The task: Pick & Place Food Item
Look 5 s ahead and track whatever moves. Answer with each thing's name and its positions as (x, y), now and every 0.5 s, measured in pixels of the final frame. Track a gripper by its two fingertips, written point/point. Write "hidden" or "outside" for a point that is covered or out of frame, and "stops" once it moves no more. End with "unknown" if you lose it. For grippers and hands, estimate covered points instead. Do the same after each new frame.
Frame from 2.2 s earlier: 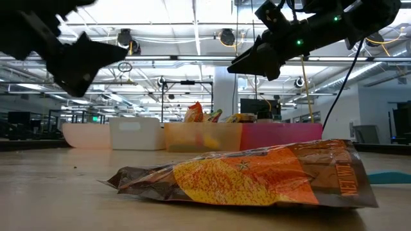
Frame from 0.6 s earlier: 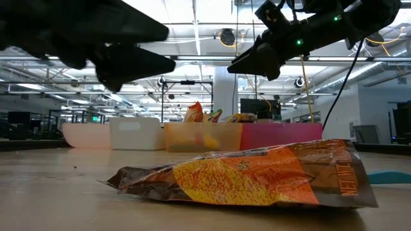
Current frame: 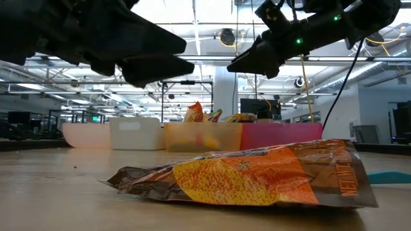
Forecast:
orange and brown taco mix packet: (250, 175) (250, 175) (271, 179) (292, 184) (308, 187) (308, 187) (308, 187) (335, 192) (338, 192) (343, 194) (348, 196)
robot's left gripper: (194, 67)/(186, 45) (178, 96)/(173, 73) (150, 116)/(151, 72) (148, 164)/(158, 112) (153, 185)/(172, 127) (160, 182)/(183, 124) (169, 179)/(195, 119) (185, 191)/(210, 149) (196, 183)/(204, 172) (202, 179)/(203, 179) (202, 167)/(205, 160)
robot's right gripper: (227, 69)/(232, 64) (226, 65)/(230, 61) (223, 71)/(223, 74) (230, 57)/(226, 66) (247, 51)/(242, 62) (245, 53)/(240, 63) stops

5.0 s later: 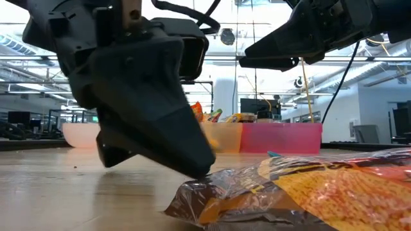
orange and brown taco mix packet: (348, 196) (348, 196) (379, 206) (379, 206) (379, 206) (379, 206) (373, 205) (349, 201) (342, 202) (335, 198) (334, 199)
robot's left gripper: (202, 167)/(205, 160) (200, 177)/(220, 139) (212, 191)/(238, 130) (180, 216)/(206, 148) (167, 224)/(194, 156) (167, 223)/(198, 153) (162, 224)/(195, 144) (161, 228)/(194, 156) outside/(155, 216) outside/(166, 212) outside/(155, 222)
robot's right gripper: (246, 55)/(241, 65) (246, 55)/(241, 65) (246, 55)/(241, 65) (256, 75)/(249, 82) (375, 54)/(327, 59) outside/(407, 81) outside outside/(379, 151) outside/(375, 149) outside/(349, 121) outside/(334, 136)

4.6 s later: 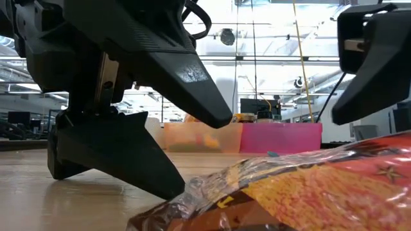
orange and brown taco mix packet: (334, 197) (334, 199) (334, 201) (332, 202) (320, 199) (315, 199) (315, 198) (312, 181) (304, 149) (334, 108) (346, 26)
robot's left gripper: outside/(169, 210) outside/(153, 219) outside outside outside outside/(128, 224) outside/(132, 219) outside/(172, 219) (183, 208)/(196, 186) (197, 135)/(206, 109) (267, 36)/outside
robot's right gripper: outside/(336, 119) outside/(339, 139) outside/(364, 154) outside/(360, 128) outside/(337, 112) outside/(341, 126) outside/(340, 114) (395, 136)/(334, 114) (358, 121)/(357, 120) (371, 72)/(371, 72) outside

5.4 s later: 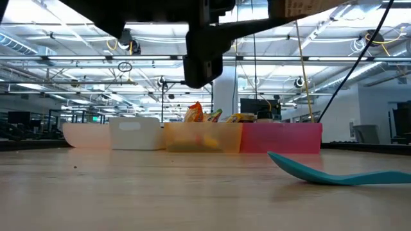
orange and brown taco mix packet: (344, 0) (336, 0) (334, 0) (334, 0) (333, 0) (329, 7) (326, 25) (322, 43) (252, 60) (202, 85) (192, 95)
robot's left gripper: (284, 18)/outside (283, 38)/outside (285, 25)/outside (286, 21)/outside (288, 11)/(288, 4) (288, 8)/(288, 7) (286, 12)/(286, 11) (282, 24)/(282, 24) (223, 52)/(223, 52) (184, 79)/(184, 79) (183, 81)/(183, 81)
robot's right gripper: outside outside outside outside outside outside outside outside outside (227, 33)/(227, 38) (202, 64)/(202, 71)

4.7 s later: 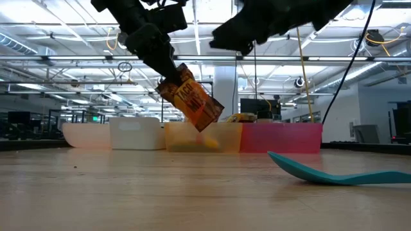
orange and brown taco mix packet: (191, 98) (193, 94) (195, 90) (196, 86) (199, 82) (214, 58) (234, 32) (230, 24) stops
robot's left gripper: (182, 84)/(182, 84) (187, 73)/(187, 73) (187, 72)/(187, 72) (187, 72)/(186, 72) (181, 53)/(178, 52) (140, 22)/(133, 14) (141, 6)/outside (175, 24)/(172, 15) (207, 28)/(205, 19) (207, 16)/(204, 6) (210, 14)/(209, 3)
robot's right gripper: (214, 34)/(211, 44) (195, 69)/(196, 76) (193, 66)/(193, 71) (193, 68)/(193, 69) (194, 69)/(194, 69) (215, 46)/(215, 46) (240, 15)/(240, 15) outside (233, 8)/(233, 8) stops

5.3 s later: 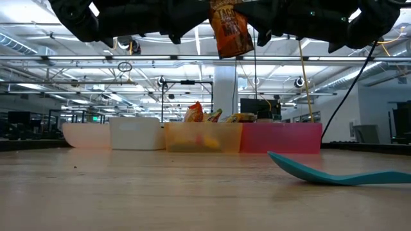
orange and brown taco mix packet: (229, 24) (227, 28) (225, 55) (221, 74) (219, 80) (217, 81) (216, 82) (216, 82) (217, 83) (238, 79) (252, 80)
robot's left gripper: (211, 14)/(210, 6) (211, 15)/(211, 15) (211, 34)/(211, 34) (210, 59)/(210, 59) (207, 64)/(207, 64) (208, 63)/(208, 63) (207, 64)/(207, 64) (208, 63)/(208, 63) (209, 60)/(209, 57) (184, 47)/(184, 39) (160, 28)/(153, 15)
robot's right gripper: (233, 8)/(233, 8) (233, 9)/(233, 9) (234, 7)/(232, 12) (234, 10)/(231, 16) (226, 42)/(224, 46) (224, 56)/(224, 58) (213, 60)/(213, 61) (213, 61)/(213, 61) (215, 64)/(215, 64) (232, 54)/(232, 54) (248, 66)/(248, 66)

